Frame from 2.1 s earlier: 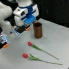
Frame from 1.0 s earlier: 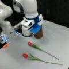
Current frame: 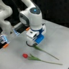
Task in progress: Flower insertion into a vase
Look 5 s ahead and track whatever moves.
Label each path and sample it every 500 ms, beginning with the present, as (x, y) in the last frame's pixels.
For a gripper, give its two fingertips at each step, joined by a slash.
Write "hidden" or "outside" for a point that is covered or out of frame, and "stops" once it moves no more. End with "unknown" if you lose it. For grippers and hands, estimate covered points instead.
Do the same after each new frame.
red tulip with narrow leaves: (42, 50) (42, 50) (42, 50) (42, 50) (42, 50) (42, 50) (42, 50) (42, 49) (40, 44) (37, 38) (33, 31)
gripper: (35, 44)/(40, 39) (35, 46)/(41, 40) (36, 49)/(42, 44) (36, 51)/(42, 45) (37, 52)/(42, 46) (39, 53)/(43, 49) (41, 51)/(42, 51) (41, 50)/(41, 49) (38, 44)/(39, 44) (35, 38)/(36, 37) (33, 33)/(33, 33)

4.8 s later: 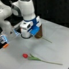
red tulip with narrow leaves: (35, 34) (31, 25) (28, 19) (28, 14) (29, 10) (29, 7) (27, 7) (27, 8) (28, 9) (28, 9) (29, 11)
gripper: (34, 35)/(34, 35) (30, 27)/(30, 27) (26, 20)/(27, 20) (28, 16)/(29, 15) (28, 10)/(29, 10) (27, 8)/(28, 7) (26, 8)/(27, 8) (24, 9)/(24, 8) (24, 9)/(25, 8) (27, 9)/(27, 9) (27, 11)/(28, 11)

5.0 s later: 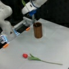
red tulip with narrow leaves: (29, 11) (31, 15) (32, 18) (33, 19) (31, 21) stops
gripper: (27, 11)/(28, 11) (30, 15)/(30, 15) (33, 19)/(33, 19) (33, 21)/(35, 20) (31, 23)/(37, 20) (32, 23)/(39, 19) (32, 23)/(38, 19) (32, 28)/(38, 23) (31, 33)/(38, 28) (31, 37)/(37, 31) (29, 42)/(36, 36)

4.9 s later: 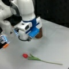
red tulip with spread leaves: (42, 60) (42, 60) (42, 60) (42, 60) (42, 60) (42, 60) (42, 60) (42, 61) (41, 61) (41, 62) (41, 58)
gripper: (30, 41)/(37, 35) (28, 48)/(35, 42) (33, 54)/(40, 46) (34, 55)/(41, 48) (34, 56)/(40, 49) (34, 58)/(40, 51) (36, 63)/(42, 56) (37, 64)/(42, 58) (39, 63)/(41, 60) (40, 62)/(40, 61) (39, 58)/(40, 57)

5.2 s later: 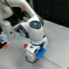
red tulip with spread leaves: (41, 56) (41, 47) (40, 38) (40, 27) (40, 20) (38, 12) (34, 10) (32, 9) (30, 10) (29, 10) (30, 10)
gripper: (39, 55)/(39, 55) (38, 46)/(39, 46) (38, 37)/(38, 37) (37, 27)/(38, 26) (38, 20)/(38, 20) (37, 12)/(37, 12) (33, 10)/(33, 10) (30, 10)/(31, 9) (28, 10)/(29, 10) (28, 9)/(28, 9) (29, 9)/(29, 9)

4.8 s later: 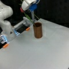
red tulip with spread leaves: (30, 10) (31, 10) (29, 10) (30, 11) (30, 12) (31, 14) (33, 17) (34, 19) (35, 20) stops
gripper: (28, 9)/(28, 9) (28, 9)/(29, 9) (27, 9)/(27, 8) (26, 8)/(26, 8) (27, 10)/(28, 10) (30, 12)/(30, 12) (32, 17)/(32, 16) (34, 19)/(34, 19) (33, 21)/(36, 19) (33, 22)/(38, 19) (34, 21)/(40, 17)

